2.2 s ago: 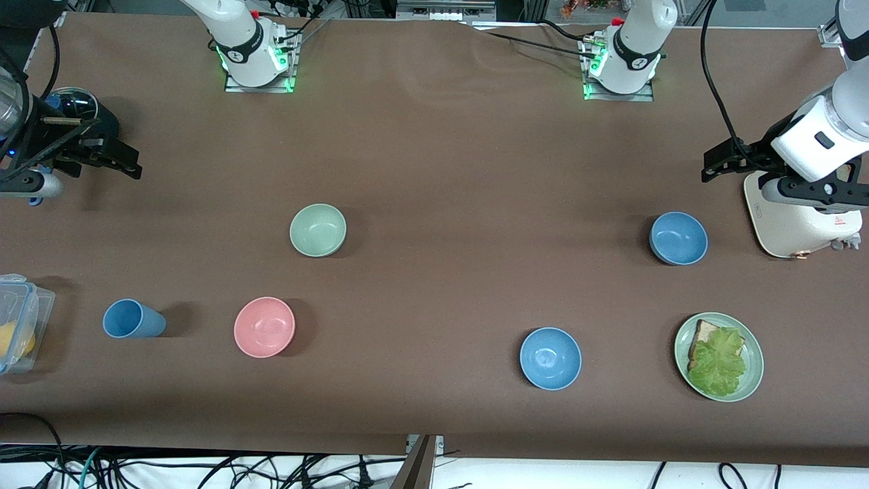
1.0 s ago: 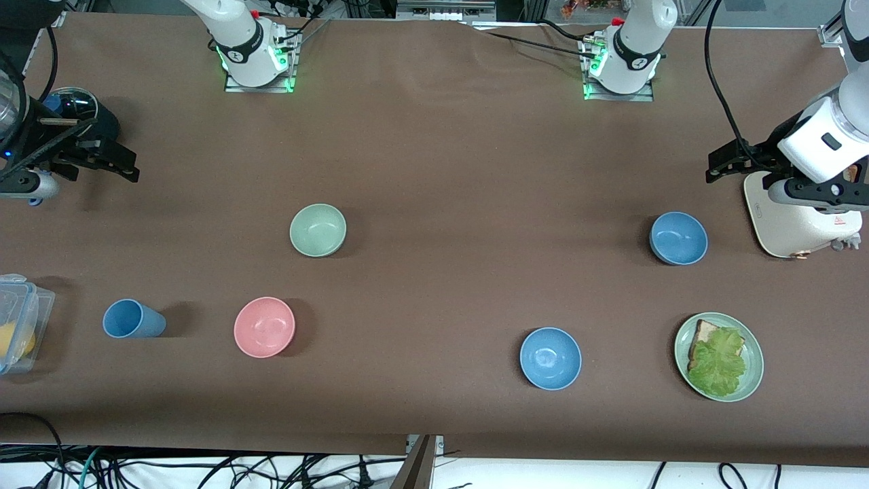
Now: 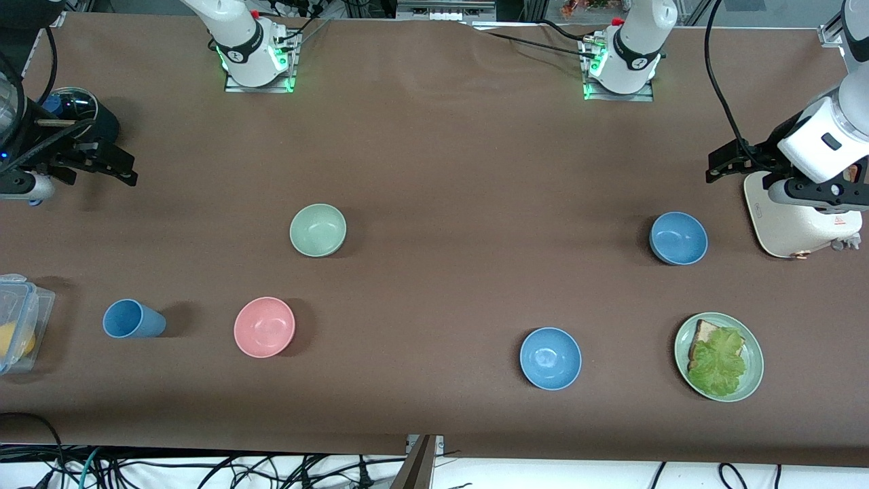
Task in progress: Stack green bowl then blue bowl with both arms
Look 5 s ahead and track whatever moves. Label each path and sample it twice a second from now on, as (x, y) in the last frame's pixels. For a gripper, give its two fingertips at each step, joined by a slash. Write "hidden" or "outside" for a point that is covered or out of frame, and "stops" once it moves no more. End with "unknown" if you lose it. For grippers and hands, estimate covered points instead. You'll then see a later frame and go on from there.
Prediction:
green bowl: (318, 230) (318, 230) (318, 230) (318, 230) (318, 230) (318, 230) (318, 230) (318, 230) (318, 230) (322, 230) (340, 232)
robot's right gripper: (77, 180)/(133, 181) (77, 180)/(133, 181) (75, 183)/(131, 184) (75, 184)/(130, 185) (72, 183)/(128, 184) (107, 180)/(158, 179) (192, 213)/(235, 211) (272, 226)/(308, 226) (278, 228)/(312, 228) (291, 232)/(306, 233) (311, 234)/(312, 234)

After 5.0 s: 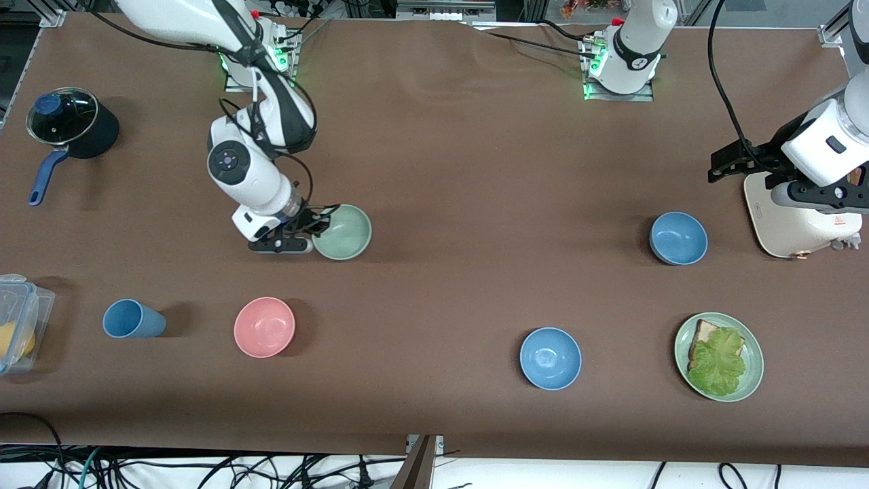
green bowl: (342, 232) (423, 226) (441, 230) stops
robot's left gripper: (712, 177)/(765, 182) (712, 177)/(765, 182) (713, 177)/(766, 182) (713, 177)/(766, 182) (715, 181)/(767, 185) (718, 193)/(768, 195) (725, 232)/(769, 237) (707, 233)/(747, 239) (692, 238)/(729, 243) (695, 241)/(714, 243) (703, 243)/(705, 243)
robot's right gripper: (316, 234)/(317, 234) (395, 225)/(397, 225) (421, 230)/(422, 230) (417, 233)/(427, 235) (362, 248)/(399, 255) (241, 257)/(284, 261) (171, 226)/(217, 232) (117, 182)/(167, 188) (109, 183)/(161, 189) (94, 183)/(148, 189) (98, 185)/(153, 190)

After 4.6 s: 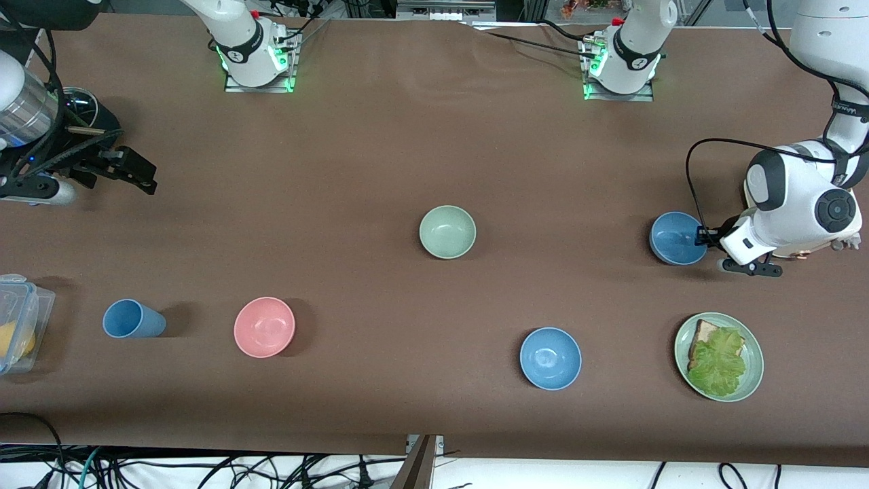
blue bowl: (678, 238) (682, 236) (656, 234) (577, 232) (498, 230) (468, 229) (458, 229) (449, 228) stops
robot's left gripper: (697, 241)/(710, 243) (704, 242)/(705, 242) (707, 241)/(709, 241) (623, 241)/(624, 241) (518, 232)/(520, 232) (491, 232)/(493, 232) (482, 230)/(484, 230) (475, 226)/(481, 227) (469, 227)/(503, 231) (567, 217)/(612, 213) (648, 197)/(698, 197)

